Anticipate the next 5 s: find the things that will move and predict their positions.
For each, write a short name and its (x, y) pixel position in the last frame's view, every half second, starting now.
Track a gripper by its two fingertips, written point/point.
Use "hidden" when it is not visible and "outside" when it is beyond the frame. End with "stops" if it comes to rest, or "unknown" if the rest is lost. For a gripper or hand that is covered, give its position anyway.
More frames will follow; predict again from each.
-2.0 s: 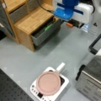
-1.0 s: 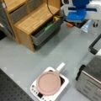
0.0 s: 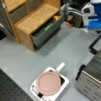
glass oven door with black frame: (98, 53) (98, 53) (98, 53) (98, 53) (97, 53) (96, 52) (94, 51) (92, 50) (89, 49) (87, 49) (85, 50)
gripper: (99, 32)/outside outside outside outside outside (99, 43)/outside (94, 42)/outside (88, 41)/outside (84, 41)/(98, 39) (78, 43)/(90, 41) (74, 44)/(86, 41)

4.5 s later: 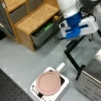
glass oven door with black frame: (87, 49) (85, 50) (83, 52) stops
gripper: (78, 43)/(90, 41) (74, 44)/(86, 41) (69, 43)/(80, 42) (66, 41)/(78, 42) (70, 42)/(82, 42) (75, 44)/(87, 41) (83, 49)/(95, 45) (86, 53)/(99, 49) (87, 54)/(99, 47) (88, 55)/(99, 48) (90, 56)/outside

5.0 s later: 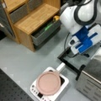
gripper: (90, 56)/outside (92, 55)/outside (97, 57)/outside (97, 59)/outside (96, 59)/outside (99, 57)/outside (99, 56)/outside (99, 55)/outside (97, 54)/(99, 53) (91, 51)/(93, 50) (87, 50)/(89, 48)

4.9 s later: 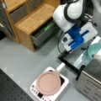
silver oven tray: (94, 59) (93, 58) (91, 57) (90, 56) (90, 56) stops
teal bowl: (99, 52) (97, 52) (96, 51) (95, 51) (94, 51) stops
orange toy carrot: (97, 56) (96, 55) (95, 55) (93, 55) (93, 54) (92, 54) stops
gripper: (87, 50)/(89, 48) (86, 49)/(88, 48) (85, 49)/(87, 47) (83, 48)/(85, 47) (79, 48)/(82, 46) (75, 50)/(85, 44) (73, 50)/(85, 43) (73, 50)/(85, 43) (74, 51)/(86, 44) (75, 51)/(88, 45) (75, 50)/(89, 45)

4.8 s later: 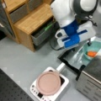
teal bowl: (94, 50) (94, 50) (94, 50) (94, 50) (94, 50) (94, 50) (95, 50) (96, 49) (96, 49) (95, 48) (93, 47)
orange toy carrot: (92, 54) (92, 54) (92, 54) (92, 54) (92, 54) (92, 54) (93, 52) (95, 50) (95, 50) (94, 49) (94, 48)
gripper: (75, 50)/(89, 45) (76, 49)/(89, 45) (76, 49)/(90, 47) (77, 49)/(91, 48) (78, 48)/(92, 48) (78, 47)/(92, 48) (80, 47)/(89, 47) (85, 48)/(86, 48) (85, 48)/(85, 48) (84, 47)/(85, 47) (83, 45)/(83, 45)

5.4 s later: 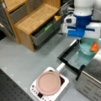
teal bowl: (91, 46) (87, 45) (79, 46) (69, 47) (61, 48) (52, 51) (45, 54) (41, 56) (36, 57) (30, 62) (27, 63)
orange toy carrot: (94, 47) (90, 47) (82, 49) (73, 50) (65, 51) (57, 55) (50, 58) (45, 60) (41, 61) (34, 65) (32, 67)
gripper: (80, 43)/(80, 43) (77, 41)/(77, 41) (68, 42)/(68, 42) (59, 42)/(60, 42) (52, 42)/(52, 42) (43, 45)/(44, 45) (36, 47)/(37, 48) (33, 49)/(33, 50) (29, 50)/(30, 50) (22, 55)/(23, 55) (19, 57)/(20, 57)

